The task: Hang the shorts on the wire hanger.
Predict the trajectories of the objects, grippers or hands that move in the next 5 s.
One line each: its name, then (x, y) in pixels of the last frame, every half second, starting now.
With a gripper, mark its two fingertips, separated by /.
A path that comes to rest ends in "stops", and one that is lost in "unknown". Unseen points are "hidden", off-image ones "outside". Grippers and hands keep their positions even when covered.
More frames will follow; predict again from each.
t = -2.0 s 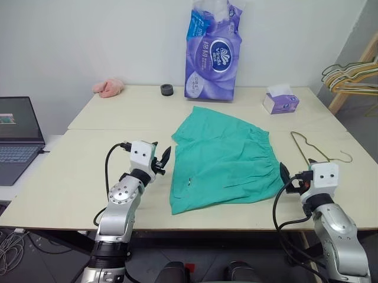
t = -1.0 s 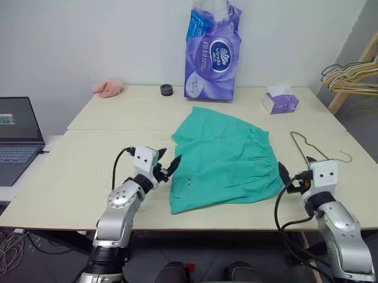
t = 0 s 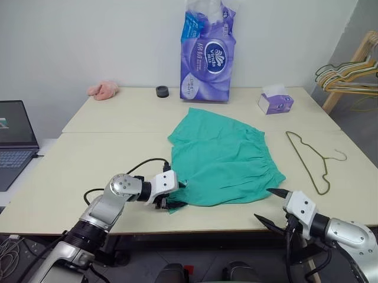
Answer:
green shorts: (221, 163) (219, 159) (217, 159) (205, 170) (206, 179) (210, 185) (211, 187) (209, 187) stops
olive green wire hanger: (314, 160) (311, 159) (309, 157) (309, 158) (311, 157) (311, 157) (310, 156) (308, 154) (299, 150) (289, 145) (265, 133)
left gripper: (186, 186)/(188, 204) (187, 190)/(190, 195) (185, 190)/(188, 195) (165, 217)/(168, 222) (173, 221)/(173, 236) (185, 218)/(182, 244) (202, 186)/(204, 213) (215, 157)/(223, 182) (203, 145)/(214, 167) (192, 133)/(205, 151) (176, 123)/(189, 137)
right gripper: (254, 214)/(266, 189) (272, 200)/(273, 175) (266, 171)/(265, 168) (255, 185)/(253, 183) (268, 200)/(265, 190) (281, 208)/(277, 186) (297, 186)/(300, 168) (313, 178)/(319, 175) (312, 175)/(317, 172) (311, 172)/(315, 169) (298, 155)/(301, 152)

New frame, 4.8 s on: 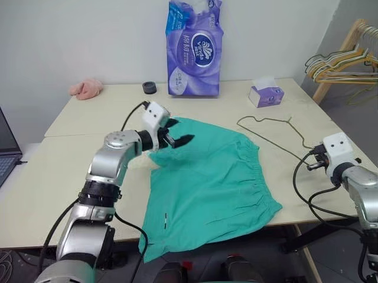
olive green wire hanger: (280, 136) (243, 129) (222, 142) (210, 146) (208, 146) (209, 148) (211, 149) (217, 158) (222, 165) (224, 168) (236, 166)
left gripper: (180, 121)/(194, 136) (170, 126)/(182, 139) (175, 145)/(182, 161) (178, 161)/(182, 179) (181, 172)/(183, 182) (183, 178)/(185, 182) (182, 172)/(183, 175) (184, 170)/(185, 173) (187, 171)/(188, 175) (188, 171)/(190, 174) (184, 162)/(187, 167)
right gripper: (307, 167)/(311, 164) (284, 137)/(286, 134) (265, 141)/(266, 138) (254, 140)/(255, 137) (252, 139)/(253, 135) (252, 139)/(254, 136) (253, 164)/(261, 144) (252, 183)/(262, 155) (250, 191)/(256, 166) (248, 190)/(251, 178) (258, 190)/(260, 187)

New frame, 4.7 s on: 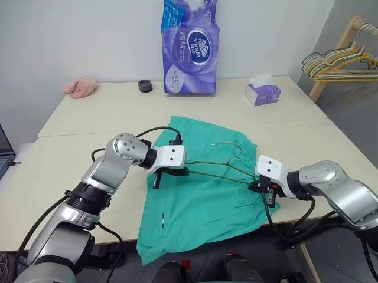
olive green wire hanger: (224, 169) (245, 165) (266, 161) (300, 182) (299, 197) (282, 195) (286, 189) (303, 182) (291, 179) (280, 174) (267, 166)
left gripper: (188, 170)/(190, 174) (182, 156)/(185, 162) (175, 141)/(180, 151) (187, 159)/(188, 172) (187, 160)/(188, 174) (186, 160)/(187, 173) (186, 159)/(187, 172) (190, 159)/(191, 172) (187, 151)/(189, 164) (185, 141)/(187, 154) (183, 135)/(186, 148)
right gripper: (248, 187)/(250, 184) (264, 192)/(266, 189) (281, 197)/(283, 194) (303, 227)/(305, 224) (301, 246)/(304, 243) (288, 238)/(290, 235) (294, 234)/(296, 231) (301, 224)/(304, 221) (290, 218)/(292, 215) (279, 210)/(281, 208) (265, 200)/(266, 197)

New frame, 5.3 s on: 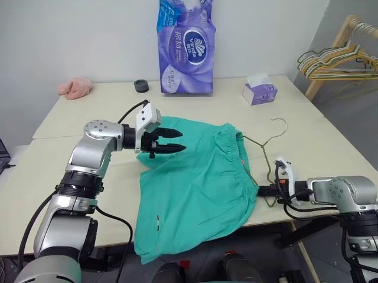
green shorts: (195, 186) (194, 183) (191, 183) (189, 185) (187, 187) (187, 187) (187, 187) (188, 186) (187, 186) (187, 186) (191, 185)
olive green wire hanger: (258, 158) (253, 149) (238, 145) (226, 151) (221, 156) (221, 154) (222, 151) (222, 146) (220, 144) (219, 143) (214, 137)
left gripper: (183, 134)/(186, 147) (181, 127)/(186, 140) (176, 112)/(181, 131) (183, 116)/(183, 141) (189, 132)/(186, 156) (189, 148)/(188, 161) (189, 157)/(191, 160) (190, 155)/(191, 158) (188, 154)/(189, 157) (188, 154)/(188, 156) (184, 150)/(185, 152)
right gripper: (254, 192)/(255, 189) (254, 183)/(255, 180) (249, 176)/(251, 173) (244, 178)/(246, 175) (241, 180)/(243, 177) (242, 178)/(244, 175) (256, 182)/(260, 171) (262, 193)/(273, 176) (242, 193)/(256, 182) (232, 189)/(247, 183) (243, 180)/(250, 176)

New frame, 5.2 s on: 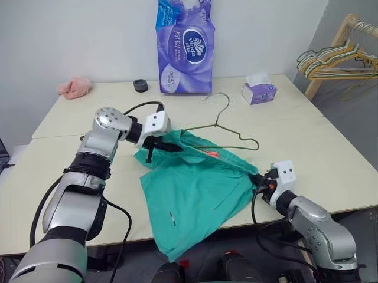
green shorts: (193, 185) (200, 189) (201, 190) (208, 187) (217, 183) (224, 180) (226, 181) (227, 181) (230, 183) (233, 184) (236, 186)
olive green wire hanger: (213, 134) (219, 139) (213, 150) (217, 153) (223, 154) (229, 156) (233, 159) (234, 159) (238, 156) (242, 154) (246, 154)
left gripper: (182, 148)/(183, 150) (182, 153)/(183, 156) (178, 158)/(179, 160) (181, 159)/(183, 161) (187, 159)/(188, 162) (191, 161)/(193, 164) (194, 163)/(196, 166) (196, 165)/(197, 167) (191, 154)/(195, 161) (186, 143)/(193, 155) (190, 137)/(194, 147)
right gripper: (248, 176)/(251, 174) (255, 173)/(258, 172) (257, 175)/(260, 173) (256, 171)/(260, 165) (254, 166)/(259, 156) (255, 166)/(264, 147) (265, 177)/(273, 159) (259, 177)/(263, 169) (261, 180)/(266, 173) (264, 183)/(268, 177) (268, 187)/(272, 183)

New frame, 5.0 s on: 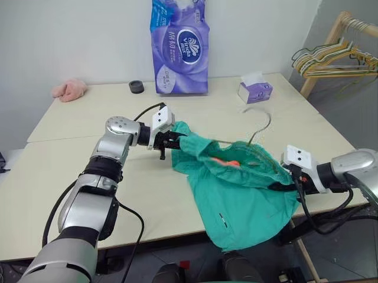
green shorts: (236, 186) (238, 187) (236, 186) (241, 177) (255, 163) (293, 154) (331, 144) (341, 155) (346, 162) (349, 163) (350, 163)
olive green wire hanger: (246, 154) (247, 155) (246, 153) (268, 140) (297, 123) hidden hidden hidden hidden hidden hidden
left gripper: (190, 137)/(194, 147) (188, 133)/(191, 140) (194, 126)/(193, 137) (198, 120)/(200, 136) (217, 119)/(221, 137) (263, 115)/(268, 138) (309, 111)/(315, 140) (346, 98)/(354, 128) (368, 71)/(377, 103) (370, 62)/(377, 92) (371, 57)/(377, 87)
right gripper: (268, 187)/(272, 183) (270, 188)/(274, 184) (267, 188)/(271, 183) (271, 181)/(275, 177) (287, 169)/(290, 167) (330, 156)/(332, 153) (373, 143)/(374, 140) outside outside outside outside

